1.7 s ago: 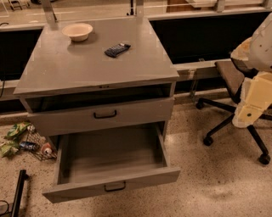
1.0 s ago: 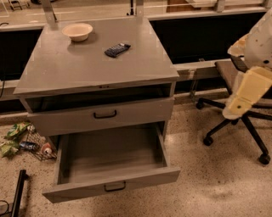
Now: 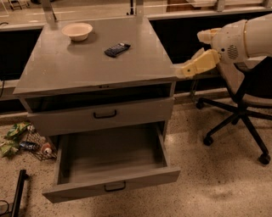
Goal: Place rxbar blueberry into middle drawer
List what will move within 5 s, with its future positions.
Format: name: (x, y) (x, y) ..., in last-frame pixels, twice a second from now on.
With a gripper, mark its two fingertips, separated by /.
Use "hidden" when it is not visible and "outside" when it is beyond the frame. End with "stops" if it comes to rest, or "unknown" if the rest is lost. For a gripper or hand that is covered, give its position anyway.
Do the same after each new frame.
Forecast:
robot gripper with yellow fingers: (175, 72)/(199, 36) (174, 67)/(199, 31) (162, 63)/(192, 32) (144, 57)/(171, 32) (124, 50)/(148, 28) (120, 50)/(145, 29) (117, 52)/(142, 32) (113, 54)/(138, 35) (112, 55)/(136, 37) (110, 56)/(133, 38) (108, 57)/(131, 39)

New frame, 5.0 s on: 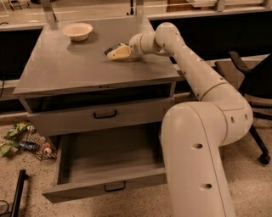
dark blue RXBAR snack bar: (117, 50) (116, 49) (115, 48) (113, 46) (109, 47) (106, 48) (97, 54) (87, 62) (78, 69) (69, 78) (60, 88)
robot gripper with yellow fingers: (108, 57)/(131, 39) (108, 54)/(126, 40) (108, 52)/(121, 40) (107, 49)/(117, 39) (104, 50)/(112, 39) (101, 52)/(108, 40) (93, 58)/(99, 45) (82, 67)/(89, 52) (74, 74)/(80, 58) (63, 84)/(72, 68) (53, 94)/(64, 77)

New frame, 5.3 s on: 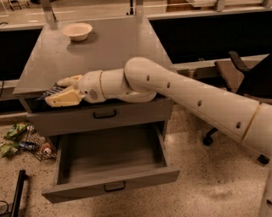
dark blue RXBAR snack bar: (54, 94) (55, 106) (57, 118) (69, 132) (84, 151) (88, 154) (102, 163) (109, 162) (111, 161) (114, 160) (117, 159)
robot gripper with yellow fingers: (47, 100)/(58, 84) (48, 112)/(60, 95) (49, 124)/(62, 106) (62, 139)/(74, 120) (78, 158)/(87, 138) (82, 161)/(90, 142) (98, 171)/(102, 150) (106, 170)/(109, 150) (108, 170)/(111, 150) (111, 168)/(114, 149) (114, 167)/(118, 148)

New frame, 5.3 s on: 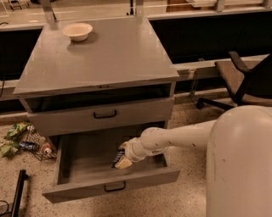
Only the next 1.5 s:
dark blue RXBAR snack bar: (119, 158) (117, 160) (114, 161) (112, 162)
robot gripper with yellow fingers: (116, 166)/(120, 147) (115, 167)/(121, 145) (114, 168)/(122, 142) (114, 168)/(122, 140)

